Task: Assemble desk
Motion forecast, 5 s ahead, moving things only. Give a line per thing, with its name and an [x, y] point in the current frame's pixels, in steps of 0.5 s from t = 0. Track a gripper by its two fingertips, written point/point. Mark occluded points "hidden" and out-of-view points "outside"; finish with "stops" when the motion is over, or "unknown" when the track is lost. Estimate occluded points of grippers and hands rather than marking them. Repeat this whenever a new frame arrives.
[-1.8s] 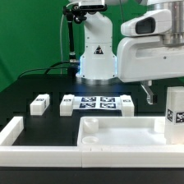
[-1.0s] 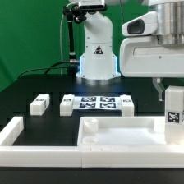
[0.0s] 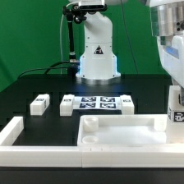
gripper: [182, 98]/outside [182, 99]/[182, 104] [182, 99]/[182, 104] outside outside outside [182, 70]/outside [177, 78]/outside [154, 94]/outside [147, 98]/[175, 95] [123, 100]/[149, 97]

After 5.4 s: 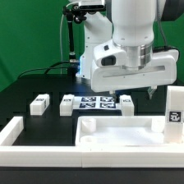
white tagged desk leg: [127, 105] [127, 105] [127, 105] [127, 105] [127, 105] [128, 105] [127, 103] [117, 89] [106, 76] [104, 76] [95, 75]
gripper: [120, 101]/[146, 98] [121, 101]/[146, 98] [113, 103]/[138, 103] [115, 104]/[140, 103] [117, 108]/[141, 107] [123, 108]/[134, 107] [123, 108]/[134, 107] [116, 85]/[127, 84] [99, 77]/[111, 76] [95, 68]/[108, 67] [85, 63]/[98, 61]

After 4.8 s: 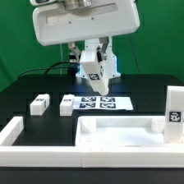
white tagged desk leg: [95, 72] [95, 78] [88, 79] [81, 88] [82, 97] [87, 104] [91, 110] [92, 113] [93, 113] stops
gripper: [85, 62]/[98, 60] [85, 64]/[100, 63] [80, 59]/[95, 59] [76, 69]/[92, 69] [73, 76]/[89, 77] [80, 83]/[96, 84] [85, 90]/[101, 90] [86, 93]/[101, 94] [78, 93]/[110, 95] [76, 92]/[111, 95] [74, 81]/[111, 83]

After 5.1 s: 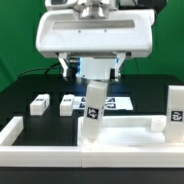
white tagged desk leg: [94, 114] [94, 114] [93, 114] [92, 114] [89, 114] [85, 114] [87, 114] [89, 113] stops
gripper: [72, 78]/[110, 78] [72, 79]/[110, 78] [74, 90]/[111, 89] [74, 99]/[105, 99] [81, 98]/[96, 99] [81, 98]/[91, 101] [86, 98]/[89, 101] [93, 98]/[93, 101] [84, 96]/[102, 102] [76, 96]/[106, 98] [76, 97]/[107, 95]

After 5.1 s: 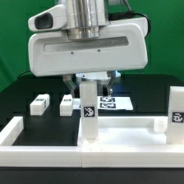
gripper: [79, 97]/[103, 95] [82, 96]/[96, 97] [85, 96]/[90, 99] [86, 96]/[87, 99] [74, 98]/[96, 102] [69, 98]/[104, 97] [73, 98]/[100, 97] [80, 97]/[92, 99] [84, 97]/[86, 101] [90, 97]/[87, 101] [94, 96]/[106, 105]

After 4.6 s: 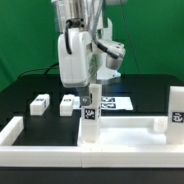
gripper: [91, 96]/[87, 102] [93, 96]/[108, 105] [77, 98]/[108, 102] [79, 99]/[102, 101] [84, 99]/[95, 101] [90, 99]/[89, 103] [89, 98]/[90, 105] [79, 99]/[101, 104] [74, 105]/[109, 105] [83, 105]/[97, 106] [84, 104]/[94, 107]

